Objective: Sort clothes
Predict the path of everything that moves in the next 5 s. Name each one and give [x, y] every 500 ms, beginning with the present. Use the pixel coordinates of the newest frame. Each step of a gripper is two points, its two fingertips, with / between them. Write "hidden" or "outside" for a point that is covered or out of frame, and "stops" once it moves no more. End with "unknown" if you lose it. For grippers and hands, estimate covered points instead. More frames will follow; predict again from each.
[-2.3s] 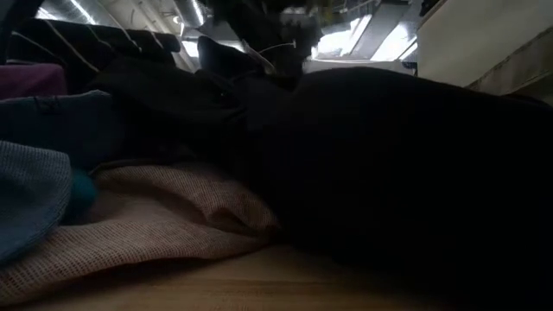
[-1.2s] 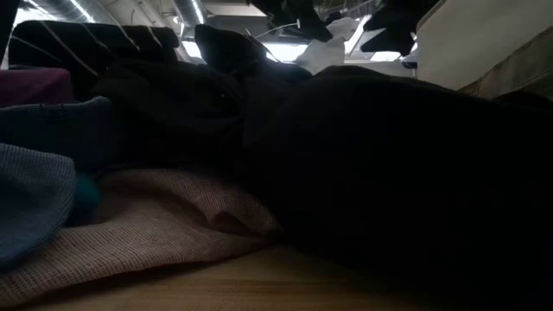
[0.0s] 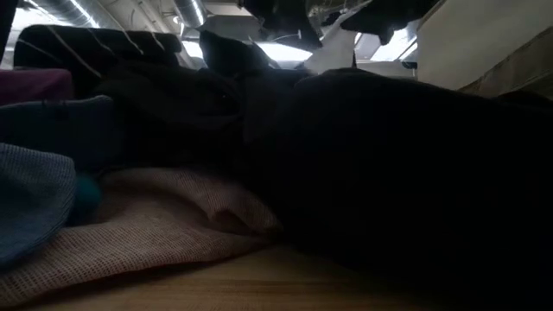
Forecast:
white sock: [333, 48] [359, 30] [367, 30] [367, 30] [366, 30] [371, 35] [394, 49] [410, 59] hidden hidden hidden
dark sock: [238, 60] [241, 60] [244, 68] [244, 69] [244, 70] stops
black sock with white stripes: [97, 58] [108, 65] [119, 76] [119, 77] stops
pink woven cloth: [147, 226] [155, 225] [160, 224] stops
robot's left gripper: [315, 50]/[320, 47] [288, 82]/[292, 80] [286, 76]/[290, 74] [305, 62]/[312, 49] [315, 82]/[317, 80] [268, 117]/[268, 117] [252, 125]/[253, 126] [256, 109]/[260, 110] [253, 73]/[257, 70] [247, 63]/[248, 55] [245, 54]/[242, 37]
robot's right gripper: [345, 17]/[345, 18] outside outside outside outside outside [412, 5]/[413, 5] [414, 50]/[415, 49] [402, 72]/[413, 67] [402, 30]/[403, 47] [391, 15]/[385, 40]

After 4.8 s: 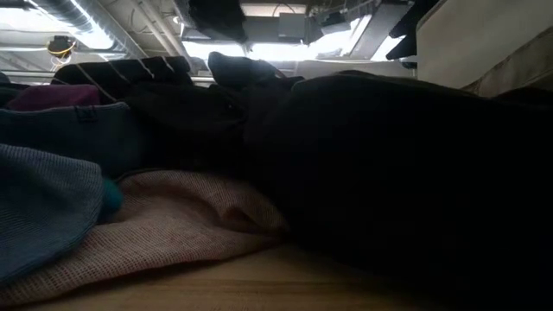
dark sock: [245, 73] [246, 74] [274, 74] [297, 69] [319, 63] [331, 48] [391, 59] hidden hidden hidden hidden
robot's left gripper: [246, 41]/[245, 24] [246, 89]/[243, 78] [274, 54]/[274, 54] [297, 25]/[297, 25] [299, 24]/[300, 24] [295, 22]/[300, 20] [239, 41]/[241, 35] [221, 80]/[223, 77] [195, 82]/[192, 71] [138, 60]/[125, 33] [125, 91]/[117, 73]
robot's right gripper: [393, 27]/[390, 49] [389, 3]/[382, 29] [380, 1]/[370, 26] [337, 10]/[326, 32] [317, 46]/[314, 53] [320, 42]/[320, 43] [385, 41]/[385, 41] [397, 77]/[400, 77] [393, 90]/[403, 87] stops

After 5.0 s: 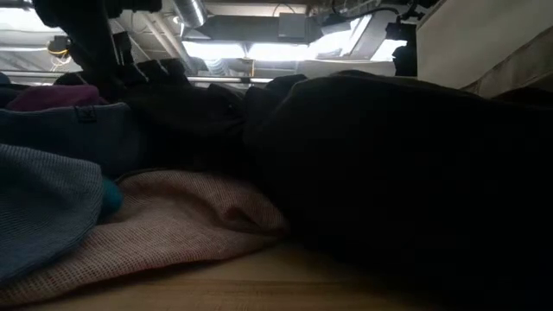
black sock with white stripes: [122, 84] [143, 67] [232, 26] [248, 27] [264, 28] [272, 18] [318, 23] [397, 51] hidden hidden hidden
robot's left gripper: [125, 91]/[117, 73] [160, 51]/[160, 51] outside [266, 8]/[266, 8] [268, 7]/[268, 7] [268, 8]/[268, 7] [250, 27]/[252, 19] [227, 54]/[230, 47] [224, 51]/[226, 42] [206, 50]/[207, 38] [191, 68]/[187, 53]
robot's right gripper: [393, 91]/[403, 88] [392, 82]/[401, 80] outside/[346, 17] outside outside outside outside [411, 28]/[412, 27] [418, 70]/[423, 67] [403, 69]/[411, 70] outside

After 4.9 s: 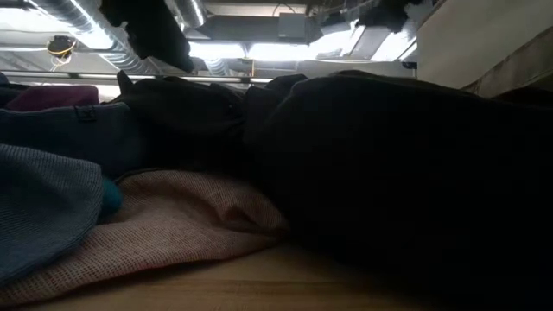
large black garment: [372, 171] [372, 171] [372, 171] [374, 161] [376, 151] [360, 132] [349, 119] [348, 97] [360, 113] [371, 129] [378, 139]
pink woven cloth: [160, 224] [160, 224] [160, 224] [162, 218] [164, 213] [167, 212] [175, 210] [186, 202] stops
robot's left gripper: [193, 69]/[190, 55] [154, 104]/[146, 91] [140, 135]/[129, 130] [145, 140]/[136, 139] stops
robot's right gripper: outside/[356, 14] outside/[283, 11] [276, 80]/[269, 105] [268, 140]/[265, 140] [268, 58]/[268, 58] outside outside outside outside [402, 91]/[402, 91] [400, 90]/[408, 89]

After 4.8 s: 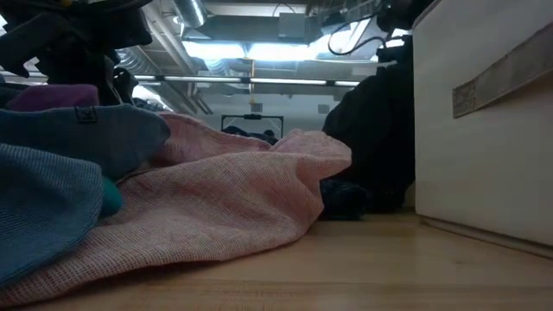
large black garment: [378, 138] [378, 140] [378, 140] [377, 140] [377, 142] [368, 113] [354, 65] [370, 89] [381, 111] [384, 119] [385, 121]
robot's right gripper: [401, 103]/[405, 102] [380, 44]/[388, 52] [327, 15]/[318, 25] [354, 132]/[340, 124] [362, 150]/[350, 143] [344, 123]/[342, 122] [337, 20]/[338, 19] [409, 8]/[409, 7] [426, 84]/[427, 83] [421, 113]/[429, 108] [404, 88]/[418, 86]

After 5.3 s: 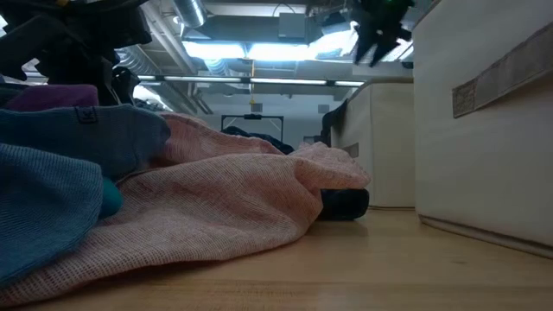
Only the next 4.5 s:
large black garment: [385, 121] [385, 121] [385, 121] [385, 121] [385, 121] [385, 121] [386, 119] [388, 116] [401, 113] hidden
robot's left gripper: [148, 138]/[138, 138] [148, 138]/[138, 138] [148, 138]/[138, 138] [150, 136]/[140, 136] [150, 136]/[140, 135] [159, 128]/[149, 126] stops
robot's right gripper: [359, 57]/[373, 61] [334, 94]/[349, 92] [342, 101]/[348, 101] [346, 99]/[347, 99] [381, 47]/[381, 47] [350, 81]/[358, 81] [342, 103]/[350, 101] [346, 102]/[347, 101] [400, 51]/[401, 51] [425, 76]/[431, 74]

